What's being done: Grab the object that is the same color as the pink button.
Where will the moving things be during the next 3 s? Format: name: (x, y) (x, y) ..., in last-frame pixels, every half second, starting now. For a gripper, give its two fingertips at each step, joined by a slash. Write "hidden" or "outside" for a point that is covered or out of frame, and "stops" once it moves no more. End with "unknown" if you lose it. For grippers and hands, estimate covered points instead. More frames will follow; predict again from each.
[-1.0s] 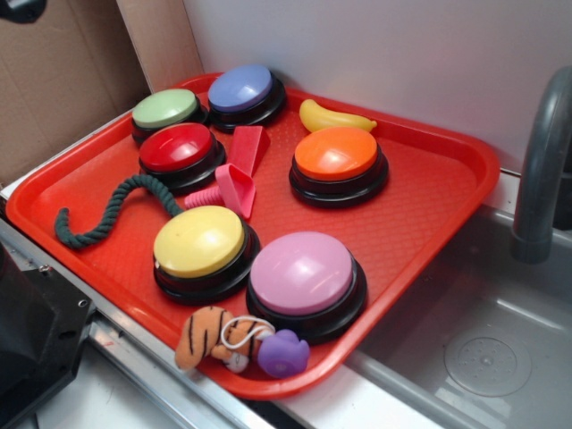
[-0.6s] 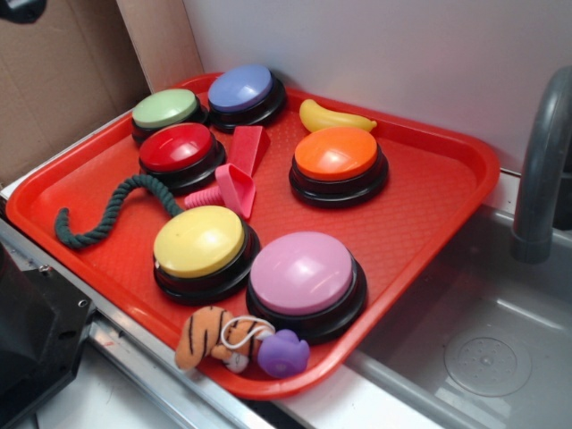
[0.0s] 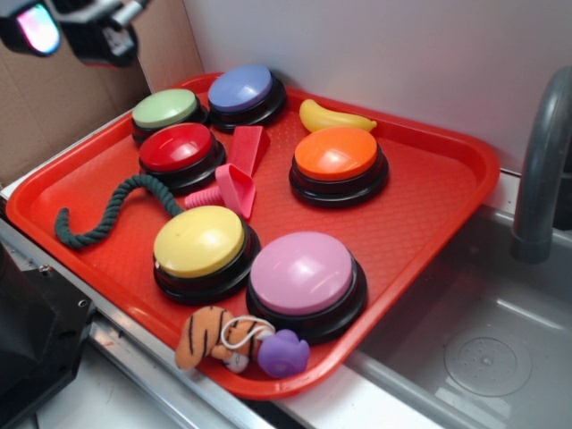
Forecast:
pink toy screw with triangular head: (227, 192) (227, 192) (227, 192) (227, 192) (217, 178) (187, 143) (157, 107)
robot's right gripper: (66, 64)/(127, 71) (157, 128)/(223, 135) (201, 167)/(266, 175) (209, 186)/(271, 194) (225, 192)/(259, 197) (216, 186)/(245, 192) (164, 116)/(191, 123)

